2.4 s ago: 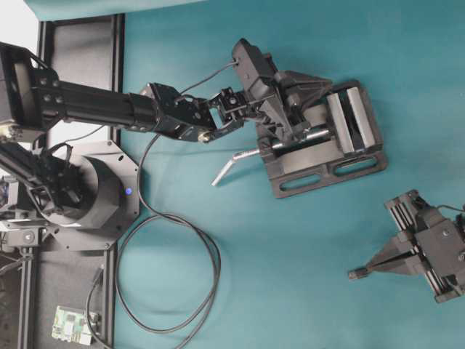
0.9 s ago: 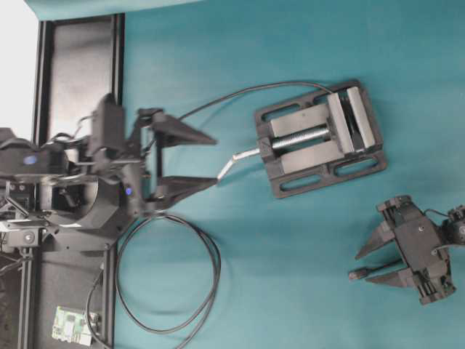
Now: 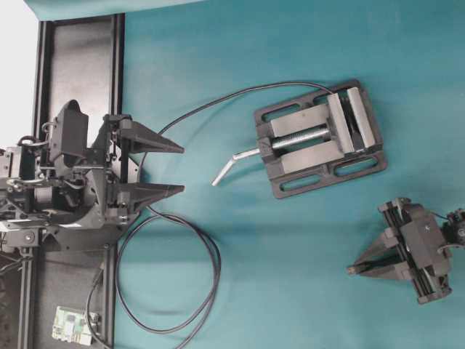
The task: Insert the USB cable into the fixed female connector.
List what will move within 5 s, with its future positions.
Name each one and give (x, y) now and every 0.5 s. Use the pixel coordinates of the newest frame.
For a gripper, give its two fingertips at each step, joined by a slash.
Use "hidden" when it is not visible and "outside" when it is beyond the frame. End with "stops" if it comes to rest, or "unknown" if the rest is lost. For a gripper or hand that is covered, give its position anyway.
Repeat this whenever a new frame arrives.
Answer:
black USB cable: (385, 263) (390, 265) (389, 238) (393, 225) (398, 211) (402, 204) (398, 214) (392, 216) (388, 210) (386, 203) (385, 199)
right gripper: (354, 265)/(357, 273) (361, 270)/(365, 279) (360, 239)/(360, 249) (368, 217)/(365, 226) (376, 194)/(370, 204) (384, 176)/(375, 184) (381, 182)/(372, 188) (374, 180)/(364, 185) (370, 173)/(360, 177) (369, 167)/(358, 171) (369, 161)/(358, 164)

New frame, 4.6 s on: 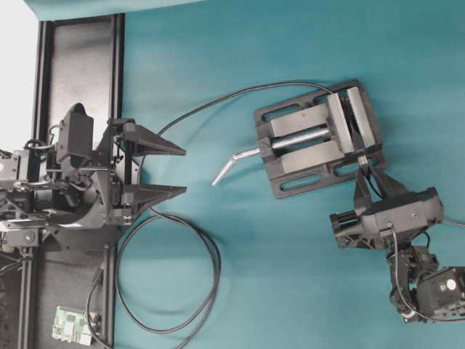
black USB cable: (386, 202) (384, 198) (384, 196) (384, 195) (384, 195) (383, 193) (382, 191) stops
right gripper: (369, 166)/(358, 169) (368, 159)/(358, 163) (368, 158)/(358, 161) (368, 157)/(358, 161) (367, 156)/(357, 160) (367, 155)/(356, 158) (365, 152)/(355, 156) (365, 149)/(354, 153) stops

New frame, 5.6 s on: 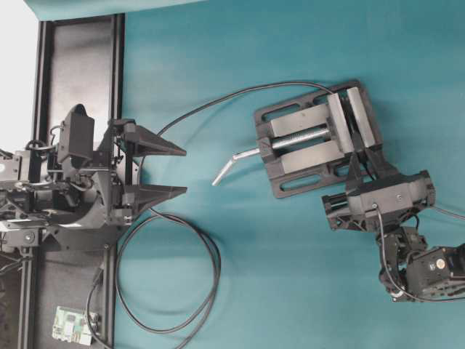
black USB cable: (381, 188) (384, 190) (387, 193) (390, 196) (392, 199) (396, 201) (399, 202) stops
right gripper: (365, 148)/(354, 151) (369, 156)/(351, 161) (374, 165)/(354, 174) (380, 175)/(359, 189) (386, 184)/(364, 203) (400, 180)/(375, 204) (411, 182)/(391, 211) (433, 174)/(416, 208) outside outside outside

